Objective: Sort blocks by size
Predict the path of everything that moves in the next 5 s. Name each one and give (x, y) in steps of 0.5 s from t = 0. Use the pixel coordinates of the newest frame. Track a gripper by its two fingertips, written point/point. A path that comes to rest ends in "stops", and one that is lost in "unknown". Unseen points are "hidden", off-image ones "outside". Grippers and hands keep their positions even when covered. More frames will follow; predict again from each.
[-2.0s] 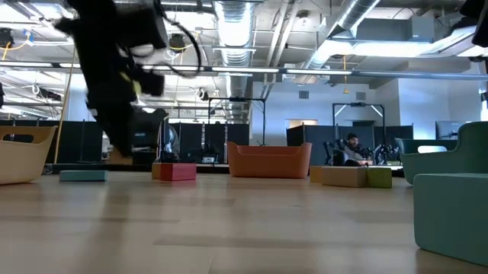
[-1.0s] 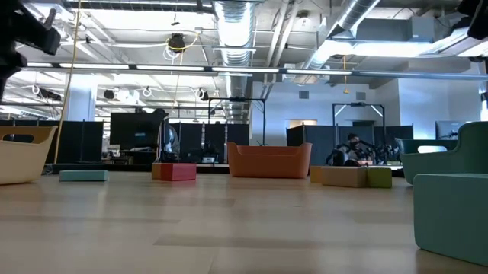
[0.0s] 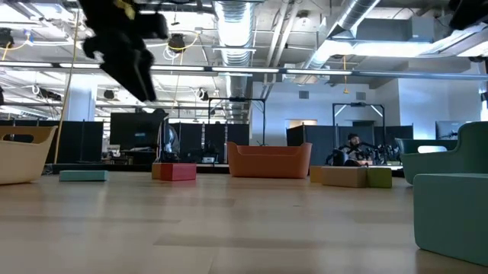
small orange block: (159, 171) (159, 171) (159, 171) hidden hidden (99, 113) hidden hidden hidden hidden hidden
robot's left gripper: (153, 94)/(145, 95) (162, 142)/(152, 147) (164, 160)/(155, 164) (162, 174)/(155, 177) (139, 160)/(133, 161) (80, 100)/(69, 98) (1, 78)/outside outside (101, 105)/(89, 103) (108, 147)/(96, 149) (103, 157)/(86, 160)
robot's right gripper: outside/(460, 26) outside/(447, 9) outside/(452, 4) outside/(447, 21) outside/(447, 19) outside/(435, 23) outside/(432, 24) outside/(432, 23) outside/(424, 25) outside/(443, 12) outside/(450, 9)

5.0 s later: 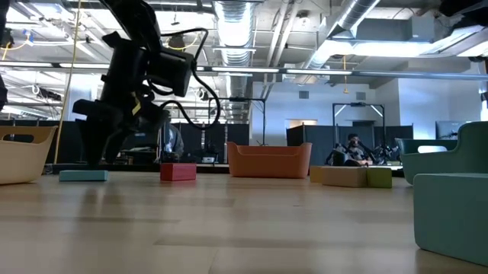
flat teal block: (84, 176) (84, 176) (84, 176) (127, 170) (196, 135) (217, 157) (235, 180) stops
robot's left gripper: (103, 157)/(86, 160) (93, 166)/(79, 170) (86, 176)/(77, 179) (120, 170)/(115, 170) (199, 134)/(198, 130) (221, 156)/(220, 154) (236, 179)/(235, 179) (221, 138)/(215, 138) (178, 39)/(171, 35) (143, 48)/(129, 38) (151, 62)/(135, 47)
robot's right gripper: outside/(450, 9) outside/(454, 7) outside/(456, 2) outside/(443, 6) outside/(427, 14) outside/(409, 22) outside/(424, 17) outside/(424, 17) (383, 13)/(373, 39) (266, 126)/(271, 128) (233, 152)/(240, 151)

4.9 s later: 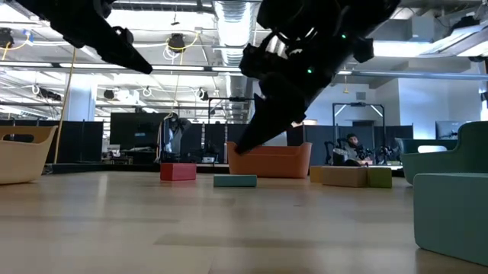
flat teal block: (235, 180) (235, 180) (234, 181) (272, 161) (392, 109) hidden hidden hidden hidden hidden hidden
robot's left gripper: (150, 62)/(134, 48) (151, 66)/(135, 52) (154, 62)/(137, 48) (154, 62)/(138, 47) (159, 53)/(145, 35) (159, 52)/(145, 34) (161, 49)/(147, 29) (162, 47)/(148, 27) (161, 44)/(144, 20) (169, 24)/outside (223, 22)/outside
robot's right gripper: (234, 153)/(240, 151) (227, 175)/(232, 175) (235, 195)/(239, 193) (264, 178)/(266, 178) (384, 108)/(390, 108) (485, 124)/outside outside outside outside (468, 124)/(484, 119) (446, 89)/(447, 95)

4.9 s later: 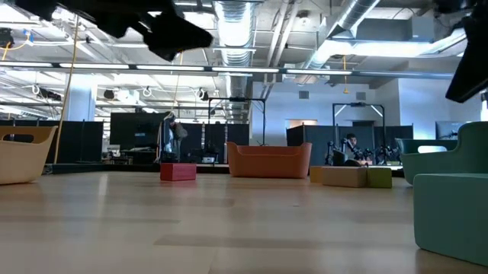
thick teal block: (459, 218) (459, 218) (459, 218) (459, 218) (414, 209) (378, 205) (248, 146) (150, 29) (96, 37) (50, 79) (4, 120)
robot's left gripper: (208, 24)/outside (307, 6)/outside (406, 40)/outside (435, 121)/outside (393, 176)/outside (349, 193)/(412, 215) (262, 162)/(264, 175) (157, 26)/(150, 28) (81, 16)/(77, 13) (18, 96)/(13, 98) outside
robot's right gripper: (450, 98)/(457, 100) (448, 71)/(437, 84) outside/(473, 74) outside outside outside outside outside/(477, 46) outside/(465, 40) outside/(461, 40) outside/(462, 39)

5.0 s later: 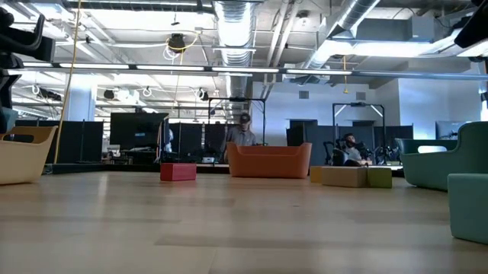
thick teal block: (4, 120) (2, 139) hidden hidden hidden hidden hidden hidden hidden hidden hidden
thick teal block: (474, 208) (474, 208) (474, 208) (474, 208) (474, 208) (474, 208) (474, 208) (474, 208) hidden (486, 207) hidden
robot's left gripper: outside outside (44, 72)/(34, 64) outside outside outside outside outside outside outside outside
robot's right gripper: outside/(462, 39) outside/(468, 37) outside outside outside outside outside outside outside outside outside

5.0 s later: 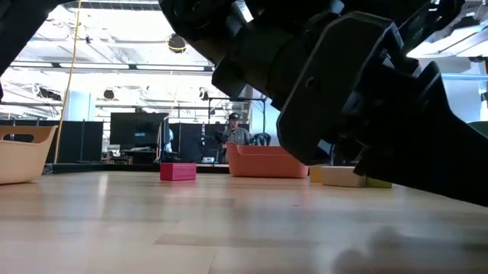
thick teal block: hidden (385, 160) (188, 28) hidden hidden hidden hidden hidden hidden hidden hidden
robot's left gripper: outside (407, 137)/(401, 139) outside (23, 5)/outside outside outside outside outside (78, 8)/outside (131, 8)/outside (141, 38)/(127, 25)

